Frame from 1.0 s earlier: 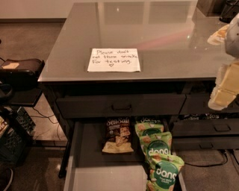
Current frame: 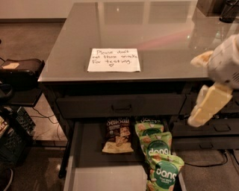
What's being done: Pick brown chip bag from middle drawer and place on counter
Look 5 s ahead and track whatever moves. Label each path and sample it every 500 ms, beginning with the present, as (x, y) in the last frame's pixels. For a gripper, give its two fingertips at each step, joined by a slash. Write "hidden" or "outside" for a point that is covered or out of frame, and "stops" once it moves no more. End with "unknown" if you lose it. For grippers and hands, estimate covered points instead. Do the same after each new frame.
robot gripper: (192, 123)/(192, 62) (168, 140)/(170, 84) (155, 148)/(160, 97) (149, 149)/(156, 101) (142, 151)/(150, 107) (136, 154)/(143, 115) (135, 157)/(142, 121) (134, 159)/(141, 123) (129, 161)/(137, 125) (123, 161)/(130, 126) (120, 160)/(127, 127)

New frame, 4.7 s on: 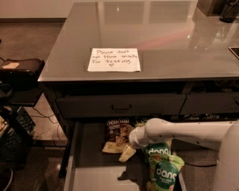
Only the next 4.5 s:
brown chip bag: (118, 134) (118, 134) (118, 134) (118, 134) (118, 134) (116, 135) (110, 137) (107, 140) (108, 143) (109, 144)
robot gripper: (121, 161)/(128, 126) (119, 159)/(126, 127) (119, 157)/(126, 126) (120, 154)/(128, 124) (121, 152)/(129, 122) (117, 153)/(124, 126) (112, 150)/(117, 133) (108, 148)/(112, 139) (110, 149)/(114, 140) (111, 150)/(114, 141)

